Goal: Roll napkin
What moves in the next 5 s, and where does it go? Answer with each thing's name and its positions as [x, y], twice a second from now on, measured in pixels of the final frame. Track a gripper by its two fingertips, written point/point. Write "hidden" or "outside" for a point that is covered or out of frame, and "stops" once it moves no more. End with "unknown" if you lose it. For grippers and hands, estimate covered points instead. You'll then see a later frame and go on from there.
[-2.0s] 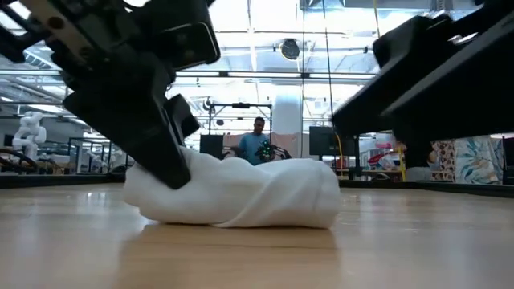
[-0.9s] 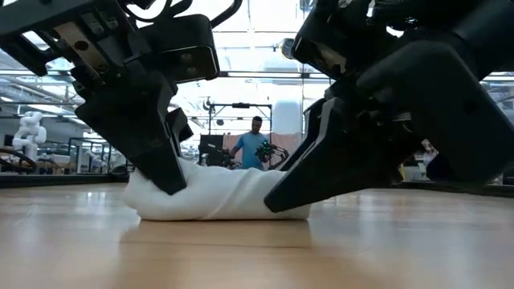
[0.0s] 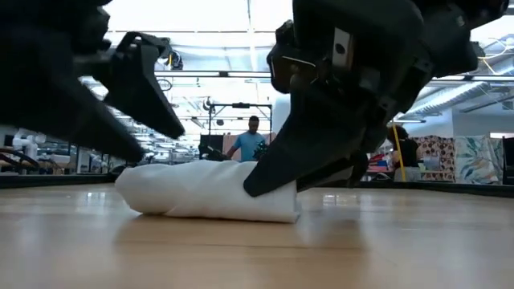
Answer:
white cloth napkin: [209, 191] [202, 192] [194, 186] [190, 189] [184, 189] [169, 189] [154, 189] [153, 183] [159, 183] [171, 191] [195, 196]
robot's left gripper: [181, 132]/[143, 151] [178, 177]/[139, 213] [146, 189]/[139, 192] [148, 205]/[140, 206] [142, 207]/[134, 205] [134, 198]/[126, 194] [107, 199]/[96, 195] [76, 176]/[18, 159] [144, 70]/[88, 53] [149, 167]/[138, 174] [161, 191]/[153, 197]
robot's right gripper: [270, 222]/[273, 225] [262, 220]/[265, 227] [265, 210]/[266, 220] [319, 119]/[295, 120] [277, 161]/[264, 138] [244, 181]/[242, 178] [243, 186]/[243, 187] [244, 191]/[244, 192] [240, 191]/[240, 192] [241, 188]/[241, 188] [242, 186]/[246, 198]

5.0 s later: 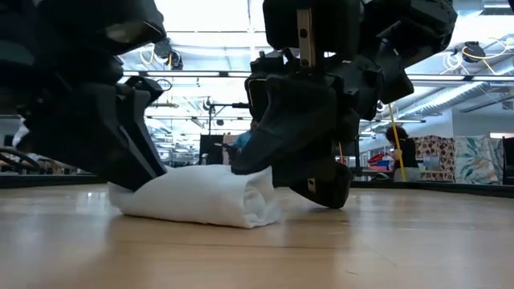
white cloth napkin: [195, 196] [215, 190] [229, 192] [231, 197] [226, 196] [221, 196] [220, 192] stops
robot's left gripper: [161, 191]/[153, 197] [184, 197]/[178, 202] [204, 194]/[201, 197] [193, 193]/[188, 194] [188, 140]/[180, 140] [176, 159]/[168, 159] [162, 199]/[153, 200] [171, 129]/[162, 126] [159, 106]/[147, 100] [211, 54]/[208, 50] [235, 74]/[234, 71]
robot's right gripper: [242, 186]/[246, 198] [279, 149]/[282, 162] [244, 124]/[245, 125] [226, 193]/[226, 193] [222, 193]/[222, 193] [222, 194]/[222, 194] [219, 191]/[219, 191] [216, 133]/[216, 133] [247, 105]/[247, 105] [338, 52]/[338, 52] [374, 102]/[374, 102]

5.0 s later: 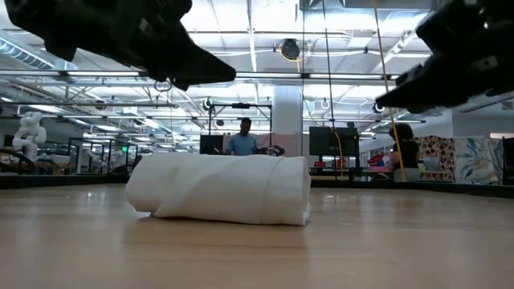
robot's left gripper: [235, 74]/[234, 71] [213, 99]/[213, 99] [161, 101]/[161, 101] [151, 96]/[151, 96] [140, 93]/[140, 93] [134, 88]/[134, 88] [131, 91]/[131, 91] [133, 91]/[133, 91] [136, 79]/[136, 79] [130, 87]/[130, 87] [129, 73]/[129, 73]
robot's right gripper: [374, 102]/[374, 102] [391, 108]/[390, 108] [379, 107]/[379, 107] [383, 104]/[383, 104] [403, 82]/[403, 82] [411, 65]/[411, 66] stops

